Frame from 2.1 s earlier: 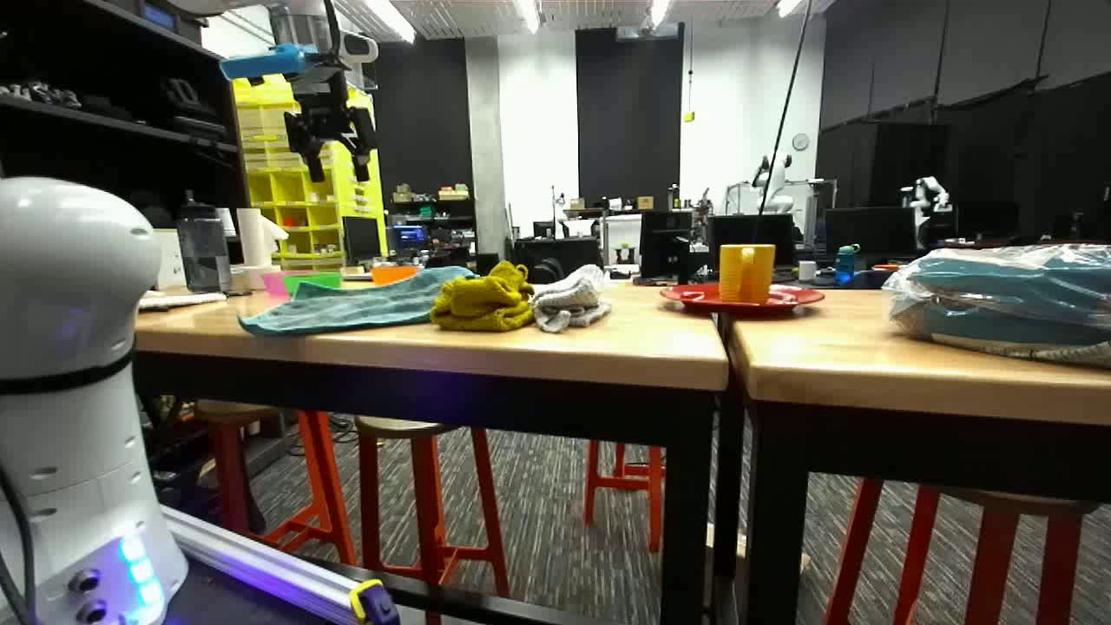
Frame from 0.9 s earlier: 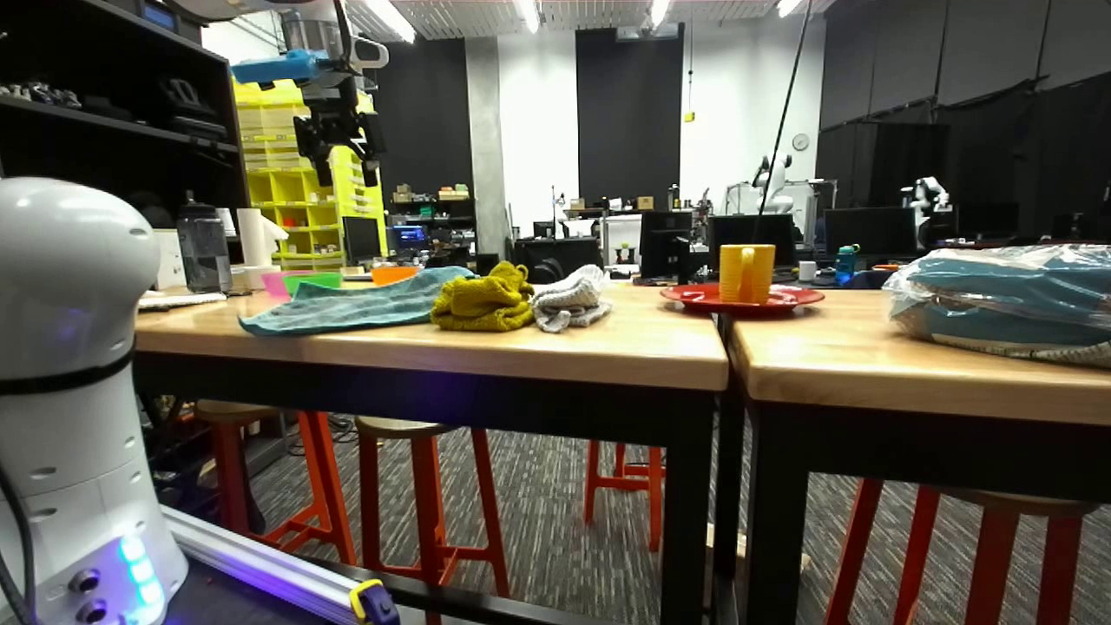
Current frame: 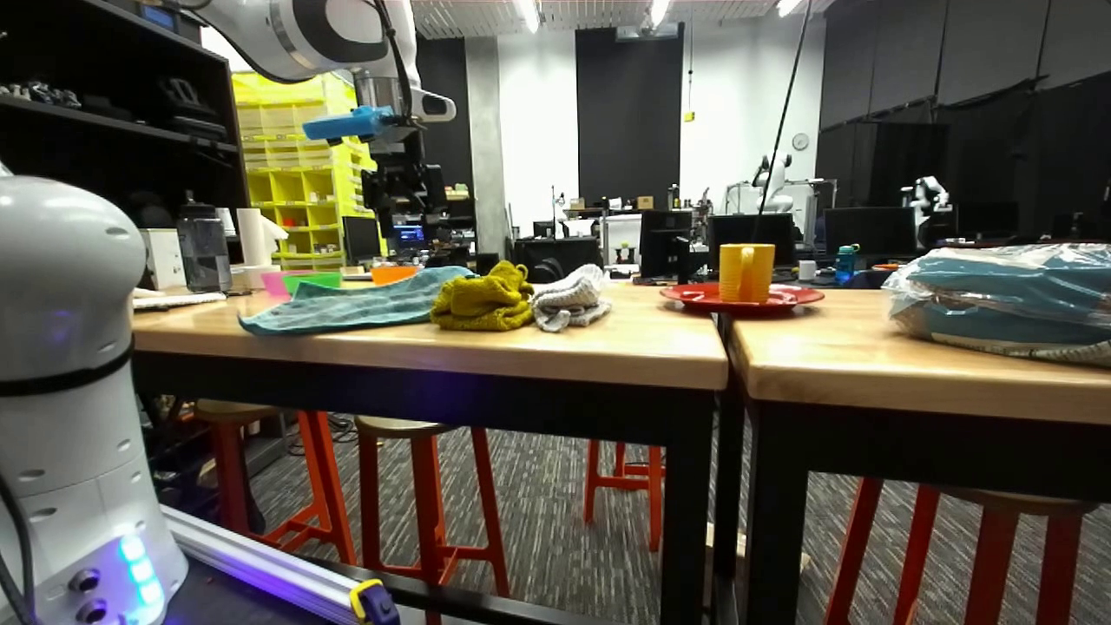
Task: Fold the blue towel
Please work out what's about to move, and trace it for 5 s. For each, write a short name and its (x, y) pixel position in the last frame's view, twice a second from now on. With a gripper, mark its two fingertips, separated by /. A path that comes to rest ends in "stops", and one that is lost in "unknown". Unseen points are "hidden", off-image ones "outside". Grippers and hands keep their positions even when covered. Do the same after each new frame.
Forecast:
blue towel: (365, 302) (365, 302) (365, 302) (365, 302) (365, 302) (365, 302) (365, 302) (364, 301) (362, 297) (354, 292) (340, 294)
gripper: (431, 243)/(392, 241) (465, 264)/(427, 262) (475, 279)/(439, 274) (476, 282)/(441, 274) (474, 277)/(440, 270) (470, 287)/(439, 280) (459, 291)/(448, 288) (441, 277)/(440, 277) (408, 262)/(407, 262) (374, 253)/(373, 253) (346, 264)/(345, 264)

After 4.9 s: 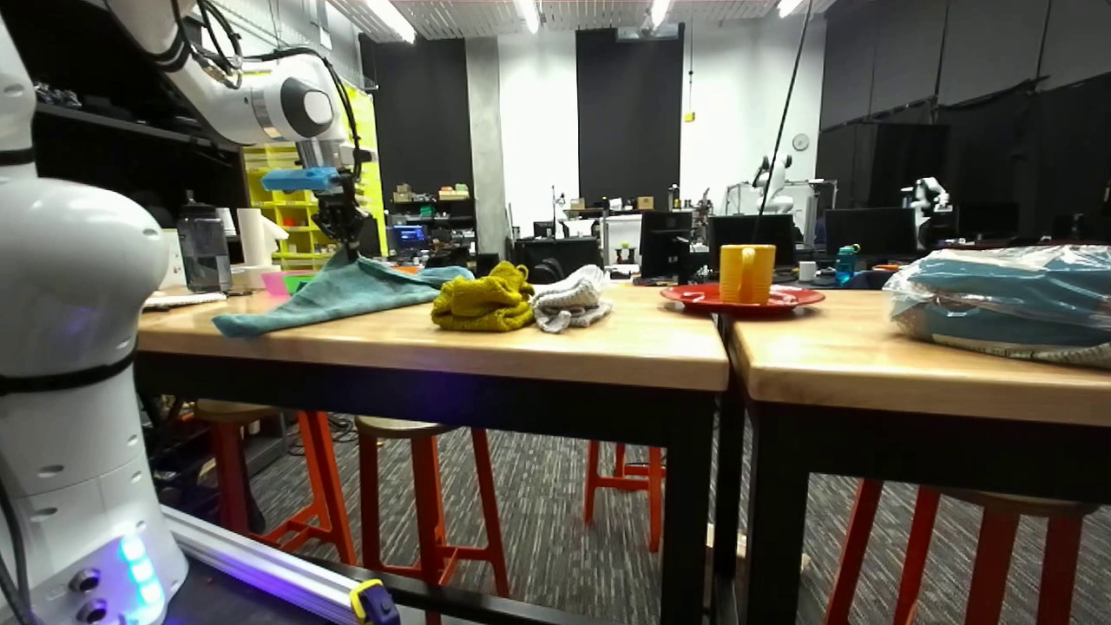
gripper: (354, 261)/(353, 260) (326, 273)/(325, 273) (319, 277)/(311, 277) (334, 264)/(309, 264) (377, 244)/(341, 245) (419, 238)/(379, 241) (436, 249)/(395, 250) (457, 258)/(418, 260) (461, 268)/(434, 270) (448, 270)/(445, 271) (443, 263)/(442, 263)

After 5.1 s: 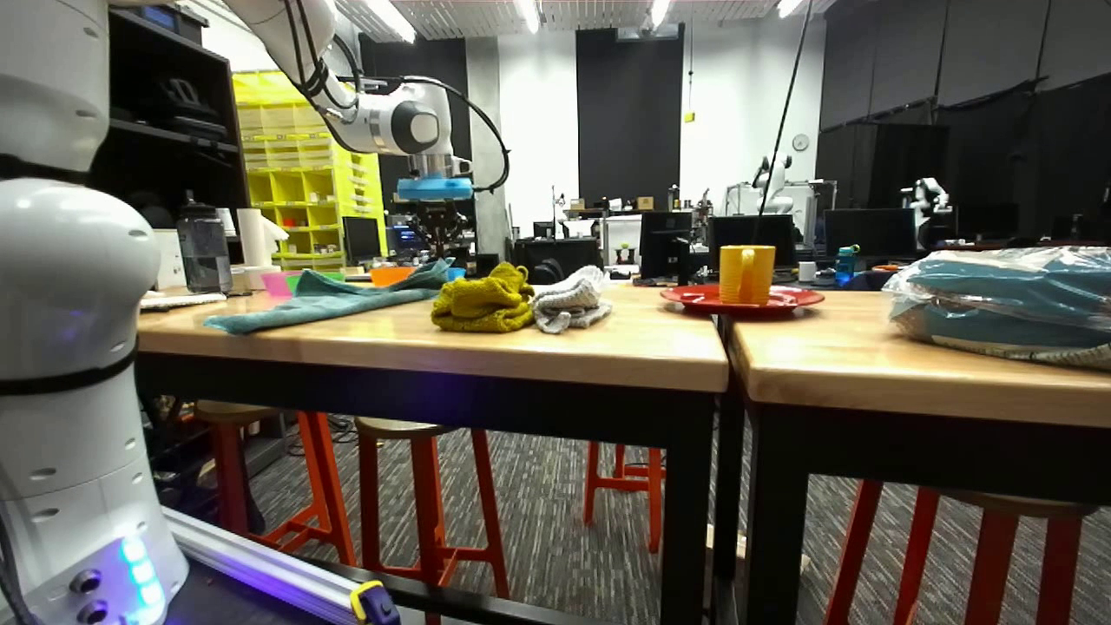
blue towel: (332, 297) (330, 293) (326, 291) (320, 291) (314, 290) (304, 294) (293, 299) (283, 304) stops
gripper: (441, 261)/(441, 261) (415, 240)/(414, 240) (383, 221)/(383, 221) (363, 216)/(362, 216) (330, 220)/(329, 220) (293, 226)/(292, 226) (266, 245)/(265, 245) (246, 268)/(245, 268) (234, 282)/(208, 278) (264, 271)/(210, 264) (293, 274)/(238, 269)

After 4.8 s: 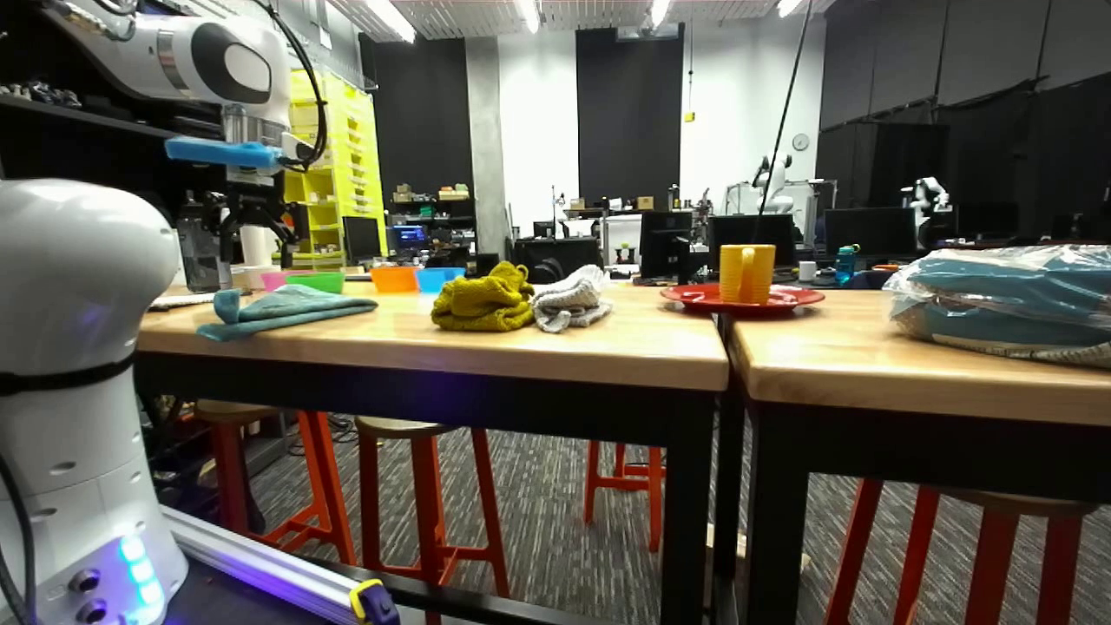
blue towel: (283, 309) (283, 310) (283, 310) (288, 311) (313, 309) (344, 307) stops
gripper: (285, 269)/(230, 263) (299, 284)/(245, 280) (314, 300)/(262, 297) (327, 313)/(275, 310) (355, 311)/(304, 310) (407, 302)/(359, 303) (403, 293)/(354, 292) (361, 299)/(308, 295) (334, 290)/(278, 284) (314, 299)/(269, 295) (301, 299)/(292, 298)

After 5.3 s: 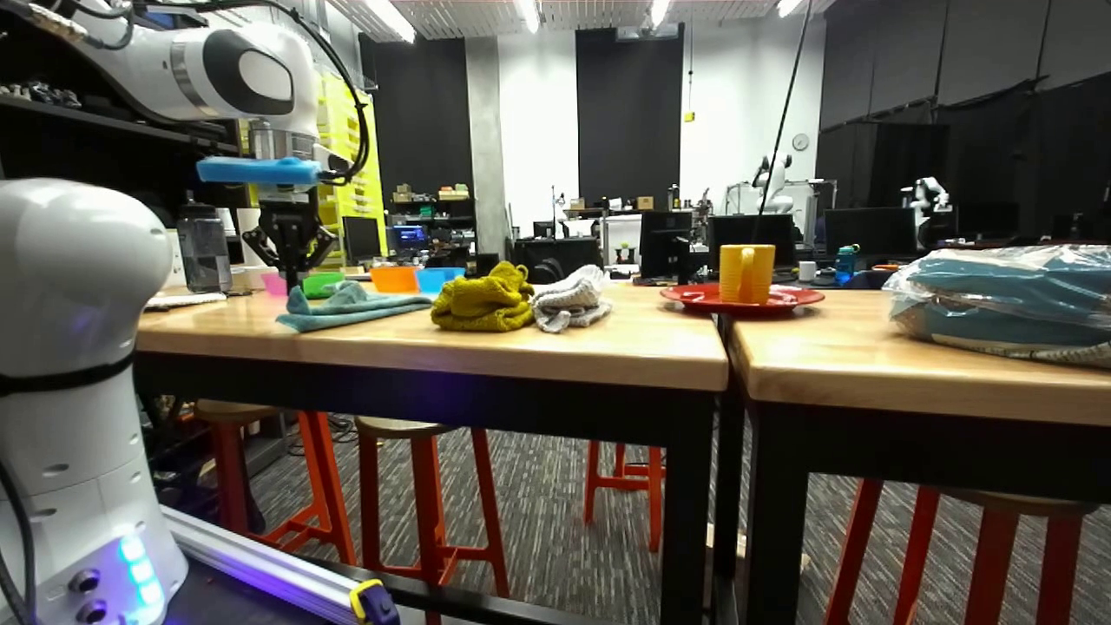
gripper: (298, 298)/(297, 298) (293, 293)/(292, 293) (284, 287)/(283, 287) (293, 285)/(266, 285) (300, 272)/(245, 266) (291, 274)/(242, 261) (296, 286)/(248, 274) (303, 301)/(255, 291) (307, 319)/(259, 308) (304, 330)/(257, 320) (292, 340)/(265, 333)

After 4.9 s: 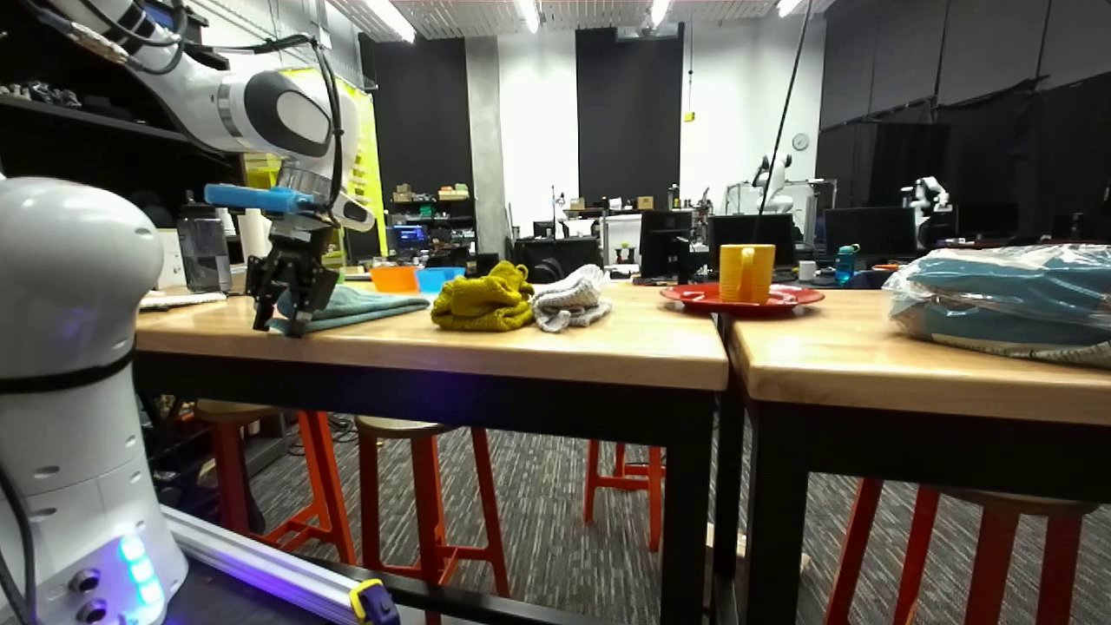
blue towel: (342, 307) (344, 307) (351, 306) (354, 299) (358, 293) (362, 287) (367, 285) (369, 284) (363, 281) (358, 278) (354, 276)
gripper: (294, 339)/(263, 332) (281, 339)/(277, 338) (290, 325)/(288, 325) (309, 307)/(307, 307) (325, 287)/(323, 287) (336, 271)/(333, 271) (346, 264)/(344, 264) (348, 266)/(345, 266) (337, 269)/(334, 270) (323, 266)/(321, 266) (311, 264)/(309, 264)

